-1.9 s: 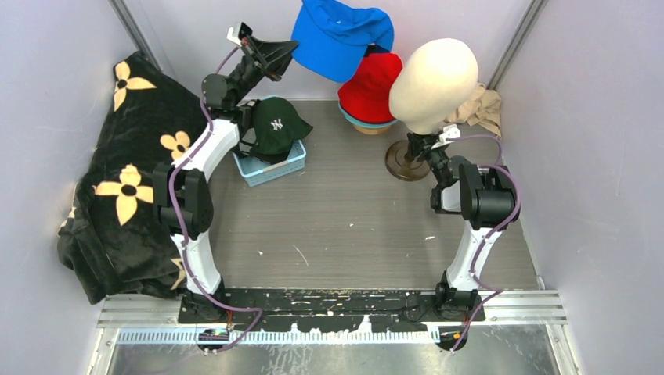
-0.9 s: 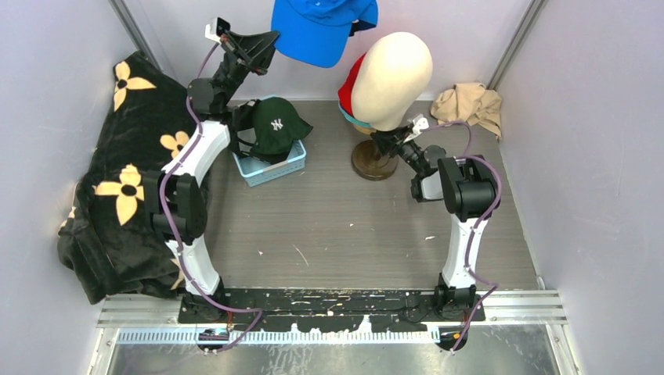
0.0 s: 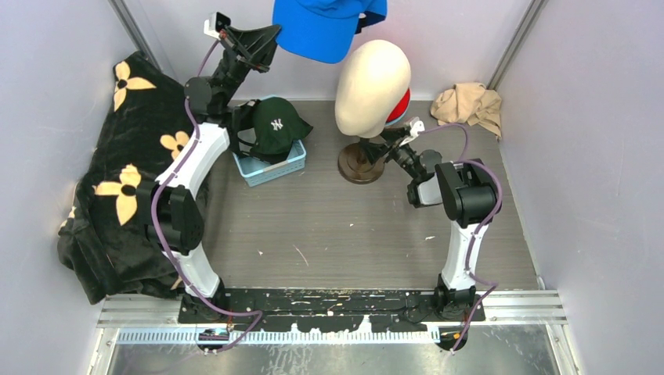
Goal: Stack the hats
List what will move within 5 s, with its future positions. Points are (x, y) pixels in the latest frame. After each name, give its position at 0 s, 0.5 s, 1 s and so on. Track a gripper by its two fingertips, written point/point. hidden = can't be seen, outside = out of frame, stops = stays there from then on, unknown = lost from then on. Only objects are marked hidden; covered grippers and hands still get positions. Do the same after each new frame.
blue cap: (325, 20) (359, 26) (382, 32) (383, 43) (379, 57) (377, 67) (373, 80) (369, 89) stops
robot's left gripper: (282, 26)/(281, 26) (303, 24)/(302, 24) (338, 40)/(337, 39) (339, 54)/(338, 53) (334, 72)/(333, 72) (330, 85)/(329, 84) (328, 100)/(328, 99) (323, 106)/(322, 106) (324, 112)/(319, 105) (310, 112)/(303, 103) (287, 104)/(281, 95)
robot's right gripper: (359, 142)/(376, 129) (377, 142)/(399, 130) (400, 134)/(430, 126) (402, 136)/(433, 131) (403, 133)/(434, 128) (405, 132)/(436, 127) (405, 133)/(436, 127) (406, 132)/(438, 126) (406, 132)/(438, 126) (407, 131)/(439, 126) (409, 118)/(442, 115)

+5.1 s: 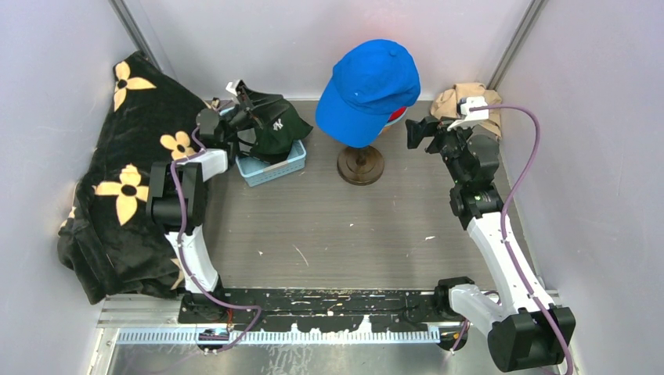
green NY cap: (277, 126) (277, 126) (277, 126) (277, 126) (277, 126) (277, 125) (268, 100) (264, 85) (260, 60) (261, 64) (263, 70)
robot's left gripper: (287, 105)/(282, 96) (276, 107)/(278, 97) (260, 131)/(270, 123) (261, 138)/(271, 131) (266, 134)/(276, 127) (275, 133)/(276, 133) (263, 91)/(264, 91) (257, 74)/(258, 73) (250, 48)/(250, 47) (250, 59)/(250, 58) (251, 57)/(252, 56)
robot's right gripper: (409, 120)/(441, 117) (407, 121)/(439, 120) (408, 121)/(439, 119) (408, 122)/(439, 120) (408, 122)/(440, 120) (409, 122)/(441, 120) (412, 121)/(444, 119) (420, 110)/(454, 106) (413, 97)/(445, 86) (368, 89)/(393, 74) (290, 124)/(318, 102)

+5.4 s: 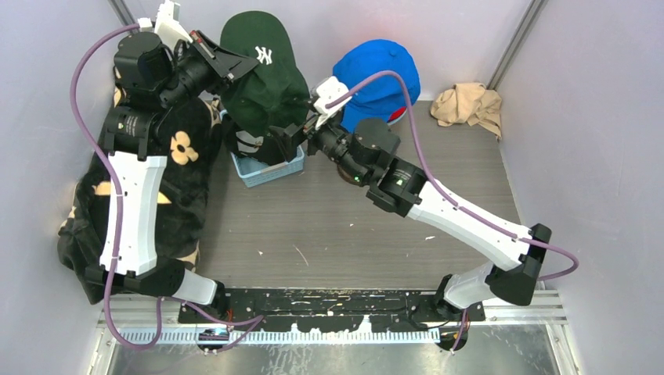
green NY cap: (264, 75) (259, 75) (257, 94) (274, 114) (300, 108) (327, 109) (323, 119) (313, 121) (298, 114) (289, 91) (285, 80)
robot's left gripper: (255, 61)/(255, 60) (254, 63)/(254, 62) (250, 75)/(251, 74) (233, 69)/(240, 64) (242, 88)/(249, 83) (268, 115)/(275, 107) (282, 125)/(285, 118) (288, 131)/(289, 123) (270, 123)/(268, 113) (257, 103)/(250, 94) (257, 102)/(249, 92)
robot's right gripper: (270, 127)/(302, 101) (258, 127)/(285, 109) (279, 110)/(280, 109) (287, 99)/(289, 98) (305, 90)/(306, 88) (333, 84)/(334, 83) (321, 98)/(322, 96) (311, 101)/(312, 99) (296, 92)/(296, 90) (286, 65)/(287, 64) (281, 53)/(282, 51)

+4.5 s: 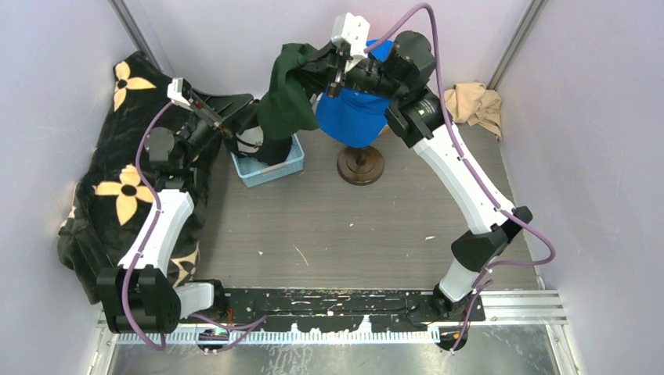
green NY cap: (289, 91) (285, 80) (281, 82) (279, 77) (272, 53) (256, 32) (324, 22) (372, 17) (401, 17) (407, 37) (398, 42)
robot's left gripper: (257, 104)/(250, 94) (257, 102)/(249, 92) (256, 96)/(246, 87) (248, 89)/(247, 89) (232, 67)/(231, 67) (214, 45)/(213, 44) (289, 24)/(288, 22) (344, 27)/(344, 26) (371, 24)/(371, 23) (376, 57)/(376, 56) (367, 59)/(367, 58)
robot's right gripper: (286, 67)/(287, 65) (282, 53)/(282, 51) (278, 54)/(278, 52) (281, 47)/(281, 45) (286, 47)/(297, 19) (340, 36)/(369, 13) (424, 34)/(471, 25) (441, 78)/(488, 76) (459, 91)/(507, 93) (466, 95)/(516, 98) (468, 100)/(518, 103)

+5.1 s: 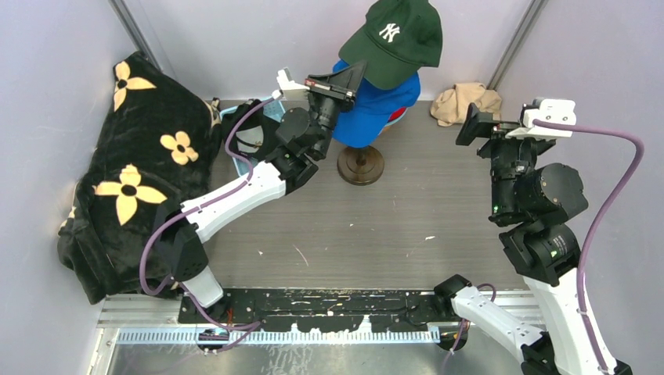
green NY cap: (394, 40) (379, 58) (373, 70) (370, 73) (367, 78) stops
robot's left gripper: (364, 62)/(364, 61) (348, 83)/(348, 82) (342, 98)/(342, 97) (340, 103)/(340, 102) (337, 107)/(337, 106) (335, 117)/(336, 110) (298, 120)/(298, 107) (234, 108)/(246, 91) (236, 133)/(249, 119) (250, 156)/(261, 143) (246, 162)/(257, 149)
robot's right gripper: (469, 102)/(519, 105) (473, 108)/(522, 111) (473, 113)/(522, 116) (470, 115)/(519, 117) (468, 116)/(517, 118) (468, 116)/(516, 118) (455, 114)/(501, 114) (413, 112)/(453, 105) (408, 109)/(447, 101) stops

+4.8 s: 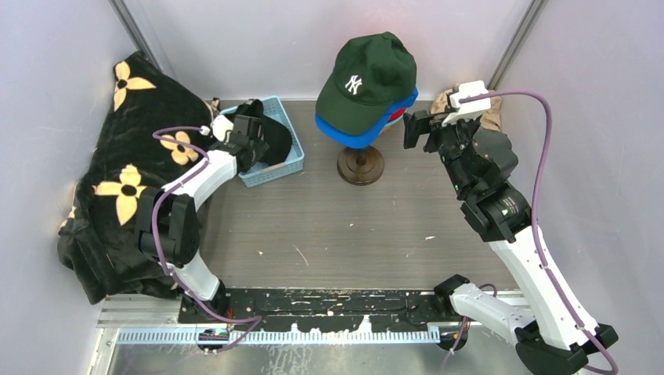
black cap: (257, 135) (257, 135) (258, 130) (262, 97) (256, 78) (249, 90) (246, 99) (245, 100) (245, 99) (248, 95) (259, 93)
robot's left gripper: (248, 161)/(259, 148) (242, 162)/(251, 150) (247, 148)/(248, 146) (246, 113)/(246, 112) (243, 105)/(244, 104) (237, 106)/(238, 104) (241, 126)/(242, 124) (238, 126)/(239, 125) (238, 124)/(239, 123) (236, 122)/(237, 119) (231, 101)/(236, 91)
robot's right gripper: (406, 113)/(444, 105) (402, 112)/(440, 105) (399, 113)/(436, 105) (388, 115)/(419, 101) (361, 117)/(385, 94) (272, 148)/(292, 118) (260, 146)/(276, 119) (254, 147)/(268, 123) (253, 136)/(255, 133) (254, 133)/(255, 132) (269, 123)/(270, 122)

